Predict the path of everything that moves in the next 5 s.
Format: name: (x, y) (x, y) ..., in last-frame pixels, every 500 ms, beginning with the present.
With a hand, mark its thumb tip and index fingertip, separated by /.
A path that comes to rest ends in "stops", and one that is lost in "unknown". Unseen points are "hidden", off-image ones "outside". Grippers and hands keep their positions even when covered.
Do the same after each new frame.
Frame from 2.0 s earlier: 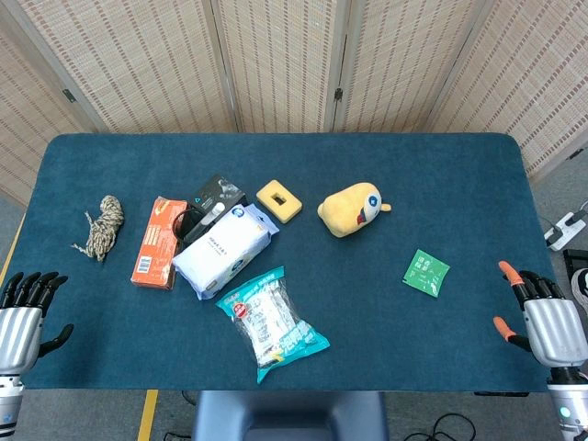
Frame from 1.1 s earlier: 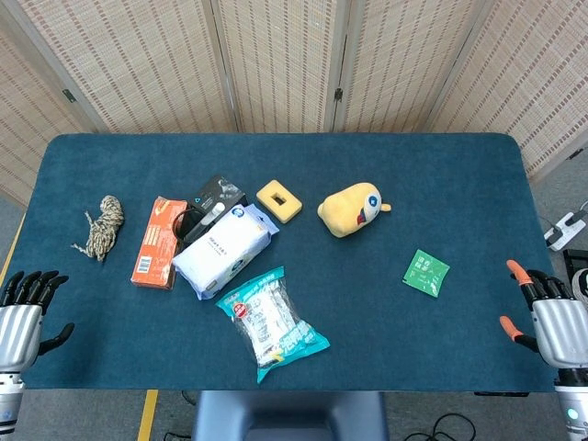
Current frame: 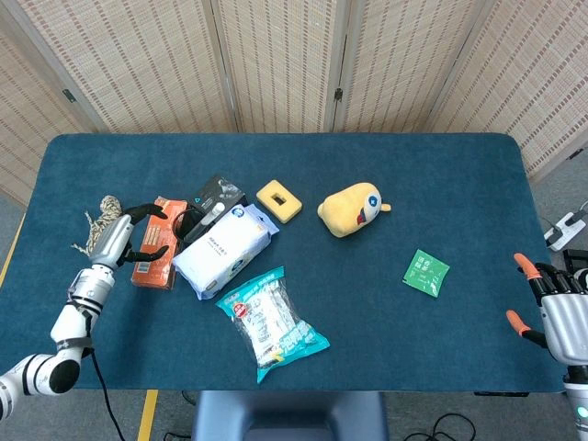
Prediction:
clear test tube with white cap: (203, 223) (203, 223) (203, 223) (203, 223) (203, 223) (203, 223) (202, 221) (192, 206) (164, 201) (153, 224) (157, 220)
left robot hand: (166, 248)/(165, 217) (187, 239)/(198, 210) (203, 229)/(205, 212) (204, 228)/(206, 212) (206, 226)/(207, 213) (206, 226)/(208, 213) (205, 225)/(206, 211) (190, 209)/(191, 190) (156, 204)/(166, 183) (152, 232)/(157, 214) (153, 227)/(161, 205)

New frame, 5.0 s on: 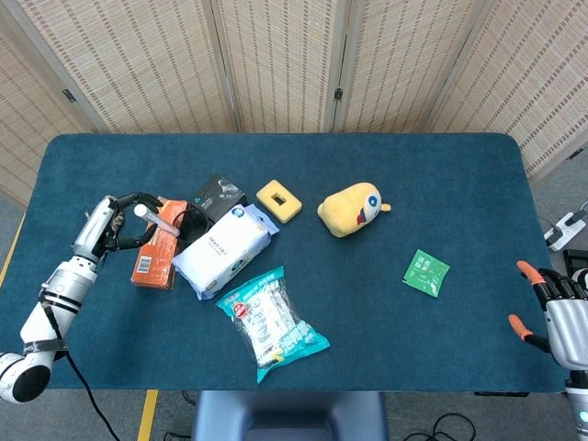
clear test tube with white cap: (157, 220) (151, 209) (154, 219) (154, 211) (151, 209) (153, 217) (157, 209) (167, 200) (180, 208) (185, 215) (197, 229)
left robot hand: (153, 227)/(161, 205) (144, 212)/(157, 192) (151, 224)/(158, 207) (148, 215)/(158, 197) (147, 214)/(157, 195) (154, 224)/(157, 209) (153, 213)/(159, 196) (161, 202)/(169, 182) (179, 213)/(185, 193) (187, 225)/(195, 207) (164, 223)/(158, 181)

